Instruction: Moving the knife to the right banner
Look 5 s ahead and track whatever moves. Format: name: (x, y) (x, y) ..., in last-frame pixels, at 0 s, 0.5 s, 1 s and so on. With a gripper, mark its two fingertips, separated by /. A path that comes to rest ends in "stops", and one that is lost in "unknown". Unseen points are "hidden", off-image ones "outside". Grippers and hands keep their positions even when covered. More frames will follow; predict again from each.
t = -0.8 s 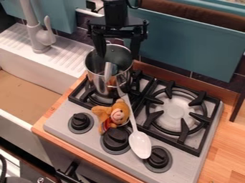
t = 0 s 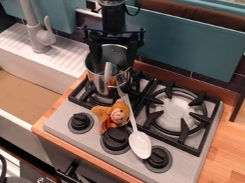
toy knife with teal handle: (111, 71) (111, 71) (111, 71) (111, 68) (111, 55) (111, 42) (106, 31) (106, 24) (128, 32) (153, 67) (165, 100)
steel pot: (109, 69) (109, 69) (109, 69) (110, 68) (111, 66) (113, 65) stops
black robot gripper: (97, 63)/(130, 65) (92, 69)/(126, 72) (92, 73)/(127, 77) (97, 74)/(129, 77) (100, 61)/(123, 63) (103, 48)/(117, 49) (98, 32)/(109, 33) (98, 21)/(107, 23) (123, 37)/(132, 39) (145, 73)/(156, 75) (156, 107)/(167, 110)

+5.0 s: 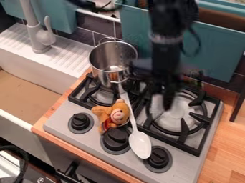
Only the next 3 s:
toy knife with teal handle: (165, 100) (169, 115) (168, 128) (169, 137) stops
black robot gripper: (156, 107)/(167, 110) (161, 124)/(173, 127) (160, 139)/(172, 142) (149, 135)/(179, 144) (145, 125)/(183, 133) (146, 117)/(183, 121) (146, 112)/(184, 114)

